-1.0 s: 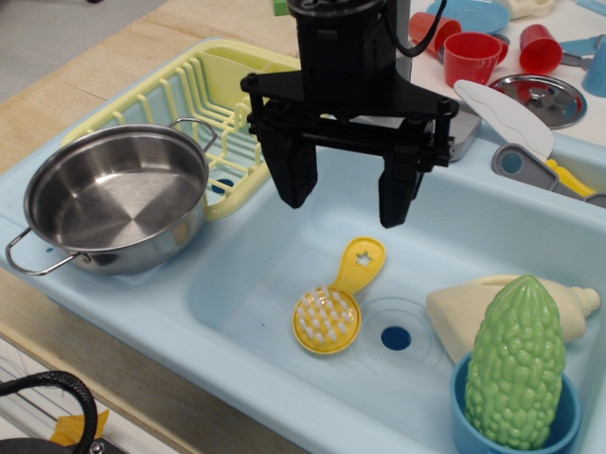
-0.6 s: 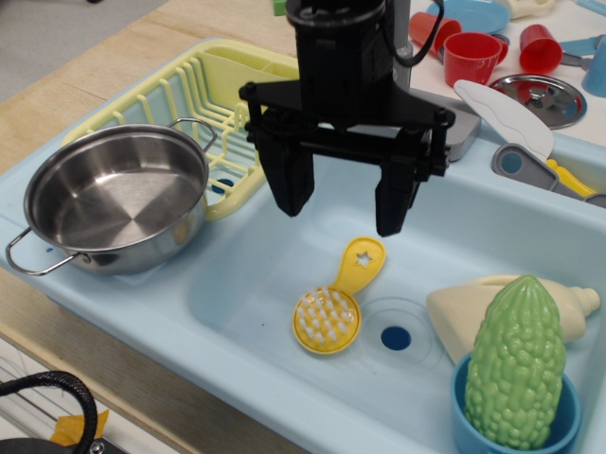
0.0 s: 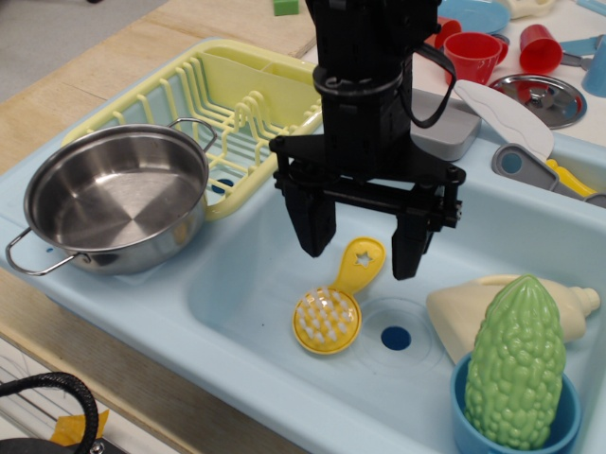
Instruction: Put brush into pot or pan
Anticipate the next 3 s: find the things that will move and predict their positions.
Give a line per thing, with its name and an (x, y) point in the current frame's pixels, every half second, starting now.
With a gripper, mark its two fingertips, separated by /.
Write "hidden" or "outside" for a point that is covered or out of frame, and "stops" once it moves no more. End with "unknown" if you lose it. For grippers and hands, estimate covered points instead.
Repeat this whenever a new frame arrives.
yellow dish brush: (338, 299) (338, 298) (340, 296) (384, 287) (384, 284) (356, 230) (309, 181)
black robot gripper: (316, 253)/(403, 276) (321, 290)/(407, 312) (313, 298)/(396, 319) (315, 319)/(386, 335) (331, 324)/(383, 334) (299, 269)/(356, 281) (244, 222)/(312, 234)

